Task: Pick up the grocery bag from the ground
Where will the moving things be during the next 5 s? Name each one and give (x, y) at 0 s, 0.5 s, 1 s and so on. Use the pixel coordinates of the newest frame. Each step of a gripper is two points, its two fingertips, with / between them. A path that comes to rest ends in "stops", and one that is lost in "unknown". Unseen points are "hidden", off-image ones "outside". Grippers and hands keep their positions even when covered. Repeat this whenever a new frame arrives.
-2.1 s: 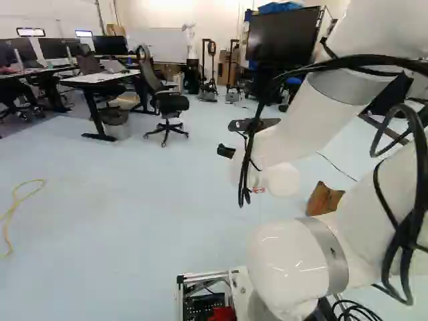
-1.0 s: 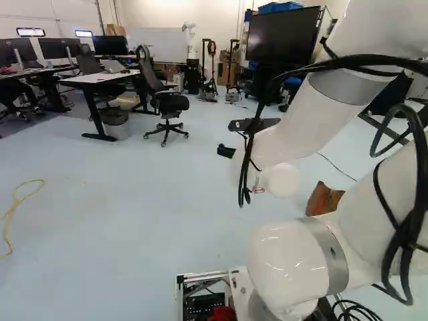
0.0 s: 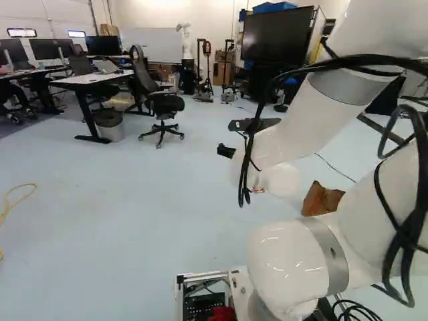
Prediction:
brown paper grocery bag: (326, 205) (325, 213) (314, 216) (300, 217) (279, 216) (259, 218) (251, 221) (243, 223) stops
robot's right gripper: (221, 146)/(250, 145) (221, 146)/(250, 145) (221, 146)/(250, 145) (221, 146)/(250, 145) (221, 146)/(250, 145) (221, 146)/(250, 145) (224, 145)/(253, 145) (234, 145)/(262, 149) (237, 147)/(263, 154) (233, 150)/(258, 157) (228, 158)/(251, 165)

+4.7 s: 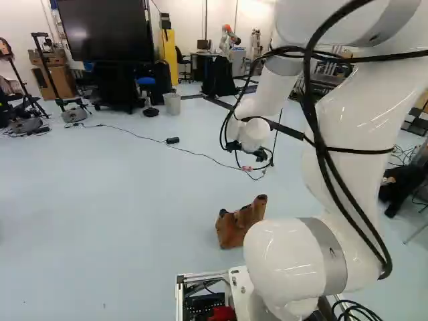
robot's right gripper: (231, 152)/(256, 159) (226, 162)/(249, 170) (222, 171)/(244, 180) (220, 180)/(242, 190) (224, 184)/(245, 197) (229, 188)/(247, 202) (232, 191)/(250, 206) (233, 195)/(250, 210) (233, 199)/(251, 214) (234, 203)/(251, 218) (235, 207)/(251, 221)

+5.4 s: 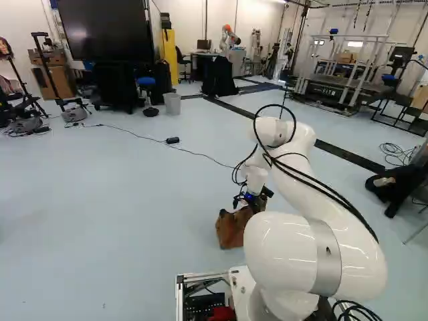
brown paper grocery bag: (241, 223) (241, 224) (242, 225) (239, 226) (236, 226) (234, 227) (233, 230) (232, 233) (232, 235) (237, 238) (246, 236)
robot's right gripper: (234, 210)/(250, 224) (236, 215)/(247, 225) (241, 220)/(241, 221) (240, 220)/(241, 221) (236, 220)/(237, 220) (232, 219)/(233, 219) (229, 218)/(230, 219) (231, 219)/(232, 220) (231, 225)/(232, 226) (236, 228)/(236, 228) (244, 226)/(245, 226)

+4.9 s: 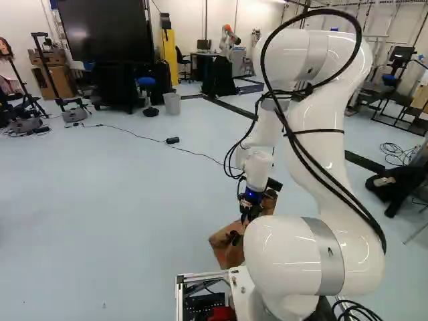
brown paper grocery bag: (244, 236) (254, 236) (261, 236) (265, 236) (266, 231) (267, 219) (265, 203) (260, 186) (253, 170) (244, 160) (242, 156)
robot's right gripper: (242, 226)/(243, 227) (251, 224)/(252, 225) (256, 228)/(257, 229) (259, 229)/(260, 230) (260, 227)/(261, 227) (261, 217)/(262, 218) (259, 200)/(260, 200) (252, 176)/(253, 176) (243, 158)/(244, 158) (236, 148)/(237, 148) (233, 145)/(234, 144)

